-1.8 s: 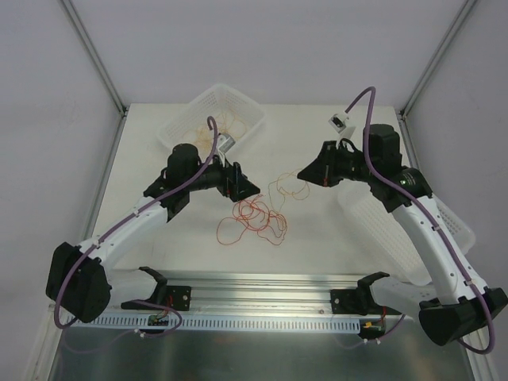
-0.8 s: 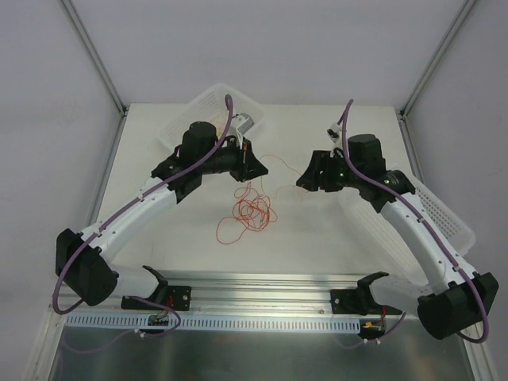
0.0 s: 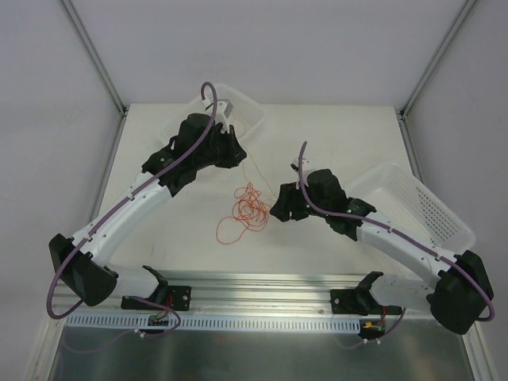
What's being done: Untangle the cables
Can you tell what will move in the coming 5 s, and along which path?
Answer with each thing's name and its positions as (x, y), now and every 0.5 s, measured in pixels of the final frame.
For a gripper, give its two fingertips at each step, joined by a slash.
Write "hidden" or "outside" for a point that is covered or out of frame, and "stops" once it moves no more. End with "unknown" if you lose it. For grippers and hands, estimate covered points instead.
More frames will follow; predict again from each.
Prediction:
thin yellow cable: (252, 176) (227, 170) (227, 170) (229, 170) (228, 169) (215, 155) (199, 140) (185, 129) hidden (168, 110) (190, 107)
thin red cable: (252, 209) (244, 204) (242, 203) (242, 203) (243, 203) (261, 202) (280, 202) (292, 205) stops
thin red cable: (241, 217) (238, 215) (237, 214) (237, 214) (237, 214) (248, 215) (261, 216) (273, 220) stops
thin red cable: (250, 206) (242, 200) (240, 198) (240, 198) (240, 198) (249, 201) (259, 204) (267, 210) stops
robot's left gripper: (245, 153)/(246, 153) (208, 143)/(209, 143) (221, 149)/(221, 149) (225, 151)/(226, 151) (224, 150)/(225, 150) (188, 127)/(189, 127) (136, 97)/(137, 97) (76, 51)/(78, 50) (48, 30)/(49, 30) (112, 45)/(114, 45) (151, 34)/(153, 34)
robot's right gripper: (271, 211)/(285, 207) (309, 203)/(324, 202) (260, 207)/(271, 201) (229, 206)/(238, 200) (231, 203)/(231, 203) (286, 204)/(286, 204) (311, 204)/(311, 204) (318, 209)/(318, 209) (322, 220)/(322, 220) (307, 208)/(319, 209) (294, 205)/(315, 201)

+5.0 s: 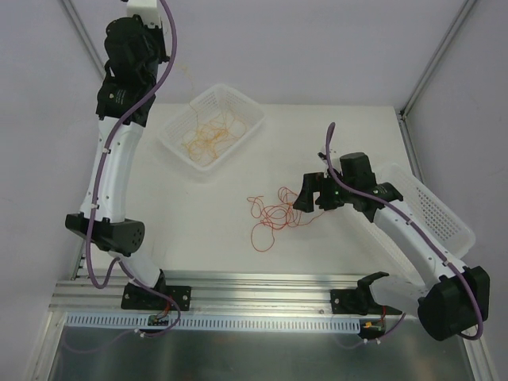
thin yellow cable: (191, 107) (202, 124) (205, 135) stops
thin red cable: (294, 208) (294, 208) (294, 208) (294, 208) (294, 208) (293, 209) (292, 206) (296, 204) (302, 220) (299, 228) (298, 230)
thin red cable: (273, 220) (273, 220) (273, 220) (273, 220) (273, 220) (272, 220) (267, 213) (258, 205) (250, 214) stops
thin red cable: (268, 210) (268, 210) (268, 210) (268, 210) (268, 210) (266, 210) (256, 206) (236, 202) (229, 208) stops
robot's left gripper: (153, 32)/(154, 32) (183, 60)/(185, 60) (193, 115)/(216, 115) (239, 156)/(261, 167) (257, 201)/(276, 211) (255, 212)/(265, 216) (242, 205)/(245, 206) (221, 202)/(224, 202) (216, 196)/(227, 197) (233, 196)/(251, 203) (234, 202)/(252, 208)
robot's right gripper: (294, 206)/(315, 202) (294, 207)/(315, 203) (296, 209)/(318, 205) (299, 207)/(319, 206) (296, 220)/(307, 219) (288, 225)/(295, 223) (293, 226)/(293, 226) (302, 180)/(302, 180) (283, 220)/(285, 219) (291, 221)/(309, 216) (299, 229)/(319, 222)

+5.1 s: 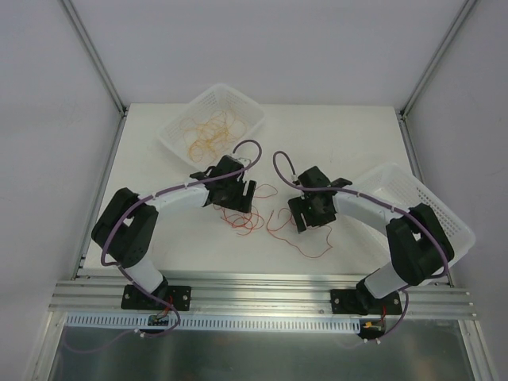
thin red cable: (298, 230) (298, 233) (332, 175) (401, 189) (398, 179) (389, 211) (390, 229) stops
thin red cable: (249, 212) (241, 208) (240, 207) (240, 207) (240, 207) (240, 207) (240, 207) (240, 207) (240, 207) (241, 208) (248, 204)
thin red cable: (230, 209) (225, 204) (222, 203) (220, 202) (220, 201) (220, 201) (220, 201) (220, 201) (220, 201) (222, 201) (224, 201)
robot's left gripper: (231, 204)/(250, 209) (216, 203)/(235, 205) (211, 205)/(231, 206) (209, 188)/(234, 192) (201, 189)/(226, 198) (196, 195)/(222, 205) (197, 193)/(222, 203) (199, 198)/(224, 206) (190, 204)/(216, 205) stops
robot's right gripper: (299, 231)/(318, 225) (310, 238)/(310, 238) (343, 157)/(343, 157) (425, 124)/(425, 124) (466, 100)/(466, 100) (416, 189)/(416, 189) (375, 182)/(403, 197) (291, 182)/(315, 178) (248, 216)/(261, 206) (246, 217)/(246, 217) (253, 173)/(253, 173)

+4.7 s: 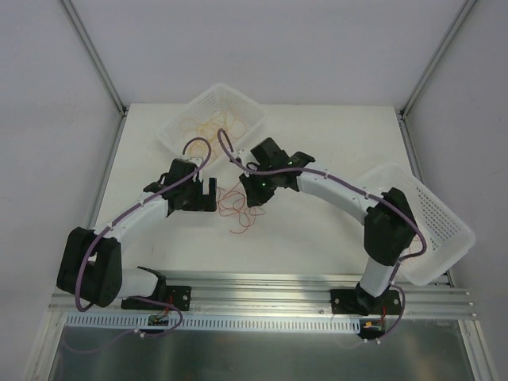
thin red cable: (243, 208) (253, 201) (259, 198) (261, 199) (263, 201) (268, 201) (292, 198) (314, 197) (308, 199) stops
thin red cable: (224, 201) (225, 200) (225, 200) (225, 200) (225, 200) (220, 199) (196, 205) (175, 210) (179, 205) stops
robot's left gripper: (190, 205)/(216, 206) (191, 204)/(216, 206) (201, 204)/(225, 202) (221, 208)/(238, 201) (221, 217)/(232, 203) (229, 213)/(229, 212) (175, 203)/(175, 202) (166, 210)/(172, 204) (198, 197)/(219, 192) (251, 196)/(269, 203) (283, 202)/(293, 208)
robot's right gripper: (249, 205)/(249, 205) (271, 155)/(271, 155) (275, 165)/(275, 165) (283, 166)/(283, 166) (285, 176)/(285, 176) (294, 174)/(294, 174) (352, 156)/(352, 156) (332, 156)/(332, 156) (303, 155)/(303, 155) (297, 168)/(297, 168) (304, 173)/(304, 173)

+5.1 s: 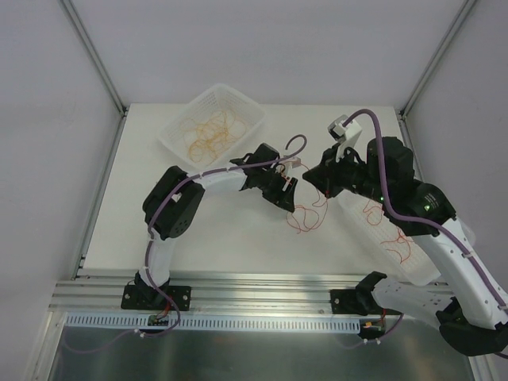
thin red cable: (306, 203) (306, 200) (290, 164) (272, 188) (267, 201) stops
robot's left gripper: (285, 204)/(295, 210) (288, 208)/(288, 208) (215, 158)/(215, 157) (220, 151)/(221, 151) (245, 169)/(245, 169) (249, 174)/(249, 175) (251, 175)/(252, 176) (253, 175)/(253, 175) (255, 175)/(256, 176) (255, 175)/(255, 175) (245, 189)/(245, 189)
robot's right gripper: (305, 174)/(305, 174) (316, 175)/(316, 175) (371, 170)/(371, 170) (343, 178)/(347, 177) (293, 193)/(303, 192) (273, 198)/(281, 193) (270, 207)/(276, 199) (266, 197)/(271, 192) (258, 188)/(262, 187) (256, 196)/(259, 196) (271, 181)/(271, 181)

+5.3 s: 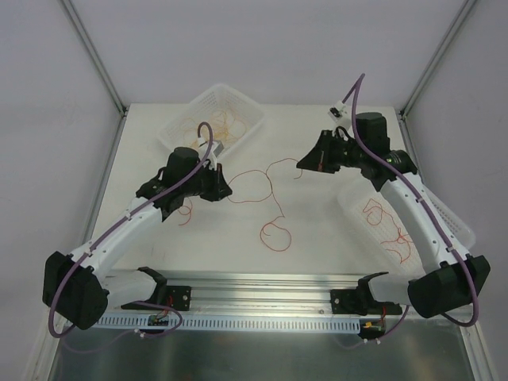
thin red cable: (268, 202) (265, 210) (264, 214) (263, 215) (263, 215) (264, 215) (270, 200) (301, 167) (357, 160) (391, 186) (391, 214)
robot's left gripper: (231, 190)/(232, 191) (246, 181)/(247, 182) (259, 186)/(259, 187) (254, 183)/(255, 184) (258, 182)/(258, 183) (256, 185)/(257, 186) (251, 188)/(252, 189) (235, 180)/(253, 194) (208, 191)/(233, 199) (204, 192)/(230, 198) (205, 194)/(231, 200)
robot's right gripper: (298, 165)/(298, 165) (274, 187)/(274, 187) (246, 190)/(255, 190) (273, 185)/(284, 181) (276, 195)/(297, 183) (262, 201)/(278, 191) (278, 185)/(278, 185) (318, 124)/(318, 124) (402, 111)/(402, 111) (451, 139)/(451, 139) (403, 215)/(408, 219)

